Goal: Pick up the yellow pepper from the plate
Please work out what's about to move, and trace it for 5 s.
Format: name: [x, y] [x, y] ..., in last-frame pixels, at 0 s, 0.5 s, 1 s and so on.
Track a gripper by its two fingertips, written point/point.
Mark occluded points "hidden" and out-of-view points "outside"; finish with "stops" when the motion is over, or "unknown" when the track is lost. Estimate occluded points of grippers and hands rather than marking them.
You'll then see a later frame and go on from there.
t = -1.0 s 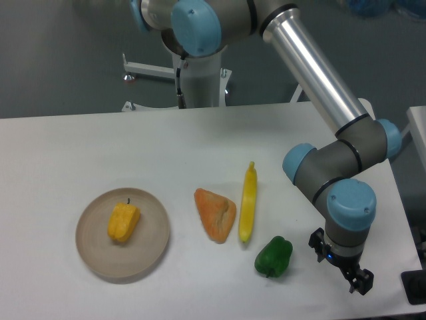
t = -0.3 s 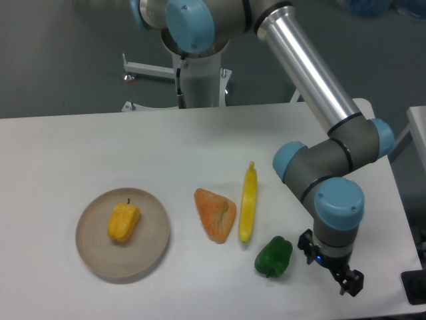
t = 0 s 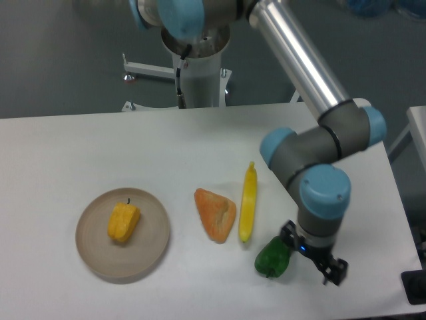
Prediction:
yellow bell pepper: [123, 222] [123, 222] [123, 222] [123, 222] [123, 222] [123, 222] [123, 222] [127, 223] [136, 226] [180, 223] [209, 221]
gripper: [326, 284]/[293, 258] [256, 237]/[220, 219] [185, 217]/[148, 204] [156, 220]/[122, 206] [146, 216]/[114, 201] [142, 218]/[110, 203] [139, 219]/[112, 205] [134, 217]/[116, 208] [133, 217]/[117, 209] [199, 219]/[182, 210] [226, 216]/[209, 207]

